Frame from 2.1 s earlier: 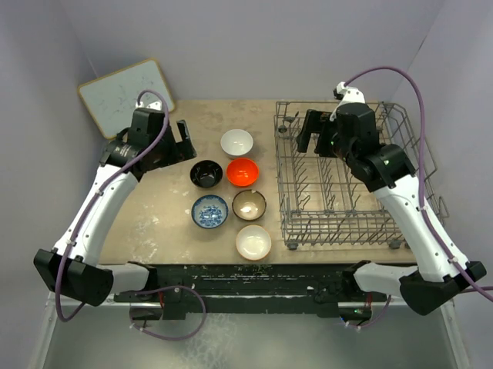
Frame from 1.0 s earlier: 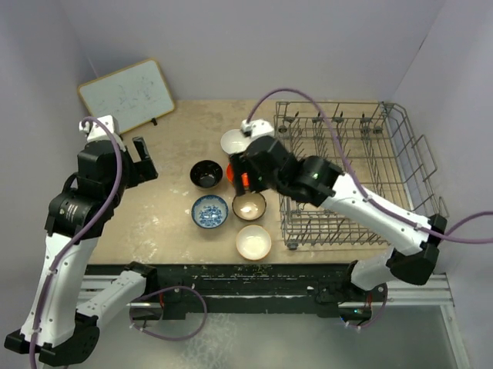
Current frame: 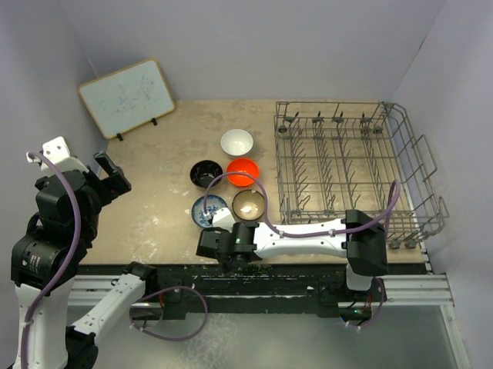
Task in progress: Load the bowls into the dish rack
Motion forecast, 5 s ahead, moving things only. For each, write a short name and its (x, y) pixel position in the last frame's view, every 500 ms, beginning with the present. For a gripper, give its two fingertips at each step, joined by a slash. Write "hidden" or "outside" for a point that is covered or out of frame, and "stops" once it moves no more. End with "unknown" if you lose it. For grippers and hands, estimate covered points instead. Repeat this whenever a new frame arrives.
white bowl with dark stripes: hidden hidden (250, 240) (243, 233) (252, 202) (278, 147) (310, 109) (336, 100) (338, 105) (336, 109) (335, 113)
robot's left gripper: (84, 184)/(119, 169) (86, 188)/(121, 172) (87, 187)/(122, 171) (89, 187)/(123, 171) (86, 184)/(120, 167) (89, 184)/(123, 168) (96, 180)/(130, 166) (100, 178)/(134, 164) (103, 179)/(137, 166) stops
robot's right gripper: (230, 261)/(246, 252) (234, 260)/(246, 253) (239, 247)/(239, 247) (231, 248)/(232, 248) (228, 199)/(228, 199) (265, 125)/(265, 125) (307, 96)/(307, 96) (331, 89)/(331, 89) (331, 94)/(331, 94) (331, 99)/(332, 99) (331, 105)/(331, 106)

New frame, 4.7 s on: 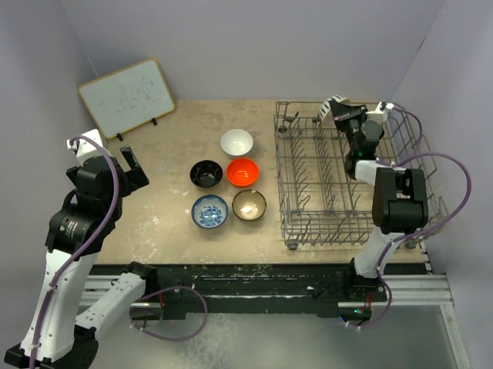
white bowl with dark stripes: (335, 111) (335, 114) (335, 120) (334, 130) (331, 135) (329, 132) (328, 127) (328, 121) (324, 127) (329, 123) (335, 118)
robot's right gripper: (331, 102)/(331, 102) (331, 106)/(331, 106) (332, 109)/(332, 109) (332, 121)/(332, 122) (328, 125)/(328, 126) (331, 121)/(331, 121) (330, 112)/(330, 112) (324, 117)/(324, 117) (325, 120)/(325, 121) (323, 117)/(323, 117) (332, 107)/(332, 107)

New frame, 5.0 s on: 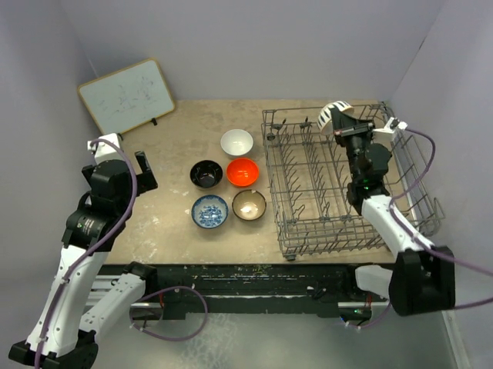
white bowl with dark stripes: (336, 118) (340, 139) (345, 161) (335, 158) (329, 156) (330, 158) (331, 160) (331, 153) (341, 135) (360, 131) (359, 143)
robot's right gripper: (333, 109)/(333, 109) (347, 134)/(347, 135) (341, 150)/(341, 150) (331, 138)/(331, 138) (326, 144)/(326, 144) (331, 143)/(332, 144) (332, 149)/(332, 149) (330, 143)/(330, 143) (344, 122)/(344, 122) (360, 121)/(360, 121) (358, 134)/(358, 134)

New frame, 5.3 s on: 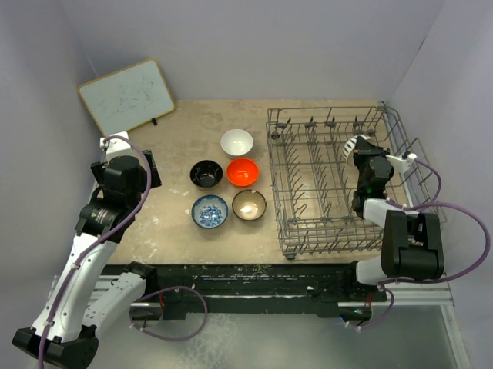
white bowl with dark stripes: (358, 150) (354, 159) (352, 169) (351, 172) (351, 172) (351, 174) (351, 177) (351, 179) (354, 162) (346, 142) (322, 128)
robot's right gripper: (359, 138)/(359, 138) (357, 144)/(358, 145) (356, 141)/(357, 147) (357, 121)/(365, 135) (343, 136)/(361, 146) (340, 160)/(351, 165) (341, 164)/(348, 167) (345, 164)/(345, 164) (350, 146)/(350, 146) (353, 128)/(353, 128) (314, 114)/(314, 114)

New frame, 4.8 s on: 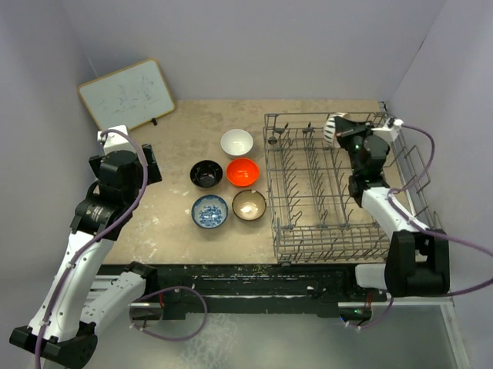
white bowl with dark stripes: (337, 130) (306, 126) (280, 124) (280, 128) (280, 136) (286, 129) (308, 118) (307, 134) (307, 139) (306, 147) (303, 152)
robot's right gripper: (336, 117)/(337, 117) (300, 110)/(300, 111) (285, 113)/(285, 113) (288, 117)/(288, 117) (287, 125)/(287, 125) (294, 119)/(294, 119) (315, 111)/(315, 111) (315, 124)/(314, 125) (314, 129)/(314, 129) (314, 140)/(314, 140) (318, 138)/(316, 143)

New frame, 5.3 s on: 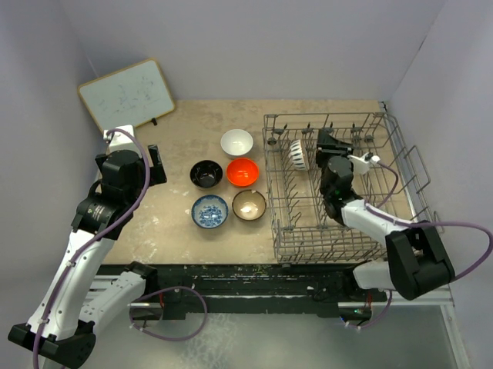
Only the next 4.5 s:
white bowl with dark stripes: (299, 155) (299, 155) (299, 155) (299, 155) (299, 155) (299, 156) (325, 138) (341, 138) (332, 137) (328, 137)
robot's right gripper: (321, 130)/(321, 138) (317, 111)/(328, 123) (299, 133)/(315, 137) (293, 144)/(307, 146) (291, 147)/(302, 149) (291, 150)/(292, 150) (316, 126)/(317, 126) (342, 130)/(342, 130) (332, 125)/(332, 125) (331, 127)/(331, 127)

